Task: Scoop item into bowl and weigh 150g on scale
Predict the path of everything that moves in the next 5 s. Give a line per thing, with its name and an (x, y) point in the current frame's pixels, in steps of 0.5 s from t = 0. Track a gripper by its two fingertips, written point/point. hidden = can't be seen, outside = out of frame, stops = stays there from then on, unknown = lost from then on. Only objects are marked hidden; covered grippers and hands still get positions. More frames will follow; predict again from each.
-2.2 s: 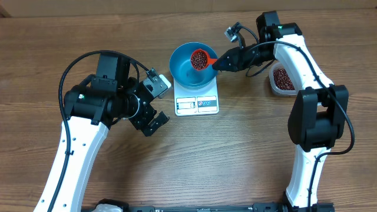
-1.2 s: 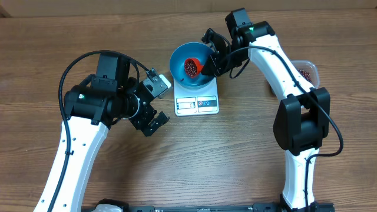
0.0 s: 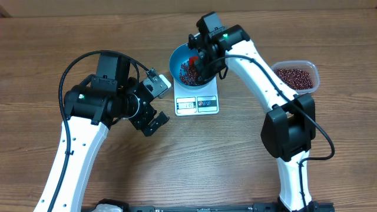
red measuring scoop: (196, 62) (199, 59) (200, 59) (201, 52) hidden hidden hidden hidden hidden hidden hidden
robot's right gripper: (204, 71)/(204, 71) (209, 69)/(209, 69) (210, 69)/(210, 69) (211, 67)/(211, 67) (210, 57)/(210, 57) (205, 58)/(205, 58) (236, 58)/(236, 58) (313, 62)/(313, 62) (305, 79)/(305, 79) (305, 83)/(305, 83) (291, 89)/(291, 89)

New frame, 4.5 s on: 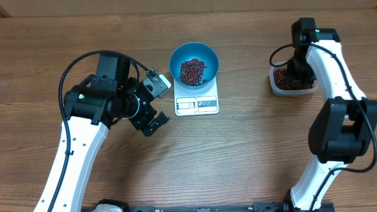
red measuring scoop: hidden hidden hidden (293, 79) (294, 81) (300, 80) (302, 79) (301, 72) (268, 58) (223, 56) (201, 65)
robot's right gripper: (305, 83)/(305, 83) (291, 89)/(291, 89) (285, 90)/(285, 90) (291, 87)/(291, 87) (293, 89)/(293, 89) (304, 90)/(304, 90) (305, 89)/(305, 89) (303, 83)/(303, 83) (270, 71)/(270, 71) (234, 70)/(234, 70) (209, 76)/(209, 76)

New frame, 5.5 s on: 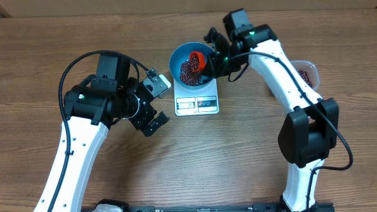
red measuring scoop: (199, 62) (199, 62) (204, 52) (207, 45) hidden hidden hidden hidden hidden hidden (295, 78)
robot's right gripper: (205, 73)/(205, 73) (206, 77)/(206, 77) (210, 63)/(210, 63) (216, 59)/(216, 59) (216, 65)/(216, 65) (238, 65)/(238, 65) (296, 64)/(296, 64) (297, 75)/(297, 75) (296, 87)/(296, 87) (284, 89)/(284, 89) (296, 86)/(296, 86)

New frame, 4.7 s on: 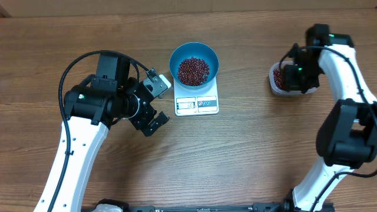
red measuring scoop: hidden (298, 78) (301, 75) (277, 62) (226, 53) (204, 57) hidden hidden (310, 50) hidden hidden
robot's right gripper: (287, 89)/(287, 89) (303, 87)/(303, 87) (308, 87)/(308, 87) (280, 75)/(280, 75) (230, 66)/(230, 66) (209, 74)/(209, 74) (214, 63)/(214, 63) (221, 56)/(221, 56) (303, 65)/(303, 65) (302, 85)/(302, 85) (293, 91)/(293, 91)

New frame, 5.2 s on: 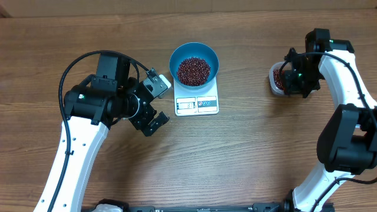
red measuring scoop: hidden (287, 79) (291, 75) (285, 68) (278, 61) (225, 54) (201, 59) (198, 54) (202, 45) hidden hidden
robot's right gripper: (286, 92)/(286, 92) (288, 89)/(288, 89) (300, 87)/(300, 87) (303, 87)/(303, 87) (281, 75)/(282, 75) (231, 69)/(231, 69) (210, 71)/(210, 71) (207, 67)/(207, 67) (213, 59)/(213, 59) (210, 61)/(210, 61) (209, 60)/(209, 60)

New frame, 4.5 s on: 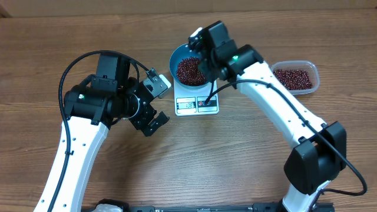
red measuring scoop: hidden hidden hidden (269, 55) hidden hidden hidden hidden hidden (295, 79) (288, 71)
robot's right gripper: (210, 61)/(210, 61) (209, 60)/(209, 60) (251, 66)/(251, 66) (290, 72)/(290, 72) (307, 74)/(307, 74) (296, 83)/(296, 83) (290, 85)/(290, 85) (281, 86)/(281, 86) (287, 84)/(287, 84) (298, 88)/(298, 88) (291, 81)/(291, 81)

